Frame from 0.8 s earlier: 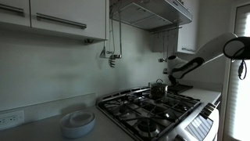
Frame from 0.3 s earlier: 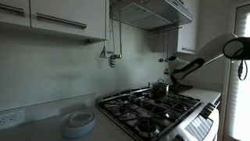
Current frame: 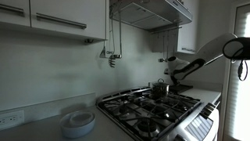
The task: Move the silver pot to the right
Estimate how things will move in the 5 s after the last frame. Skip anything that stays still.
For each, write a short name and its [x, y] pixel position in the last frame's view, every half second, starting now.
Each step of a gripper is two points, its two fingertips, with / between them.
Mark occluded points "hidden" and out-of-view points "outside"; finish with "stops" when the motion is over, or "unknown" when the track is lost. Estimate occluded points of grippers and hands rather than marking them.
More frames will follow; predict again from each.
gripper: [174, 84]/[176, 86] [174, 84]/[176, 86] [173, 83]/[175, 85] [173, 83]/[175, 85] [175, 84]/[176, 85] [173, 81]/[176, 85] [172, 80]/[177, 85] [171, 81]/[176, 85] [167, 79]/[173, 82] [163, 74]/[171, 77] [161, 70]/[171, 73]

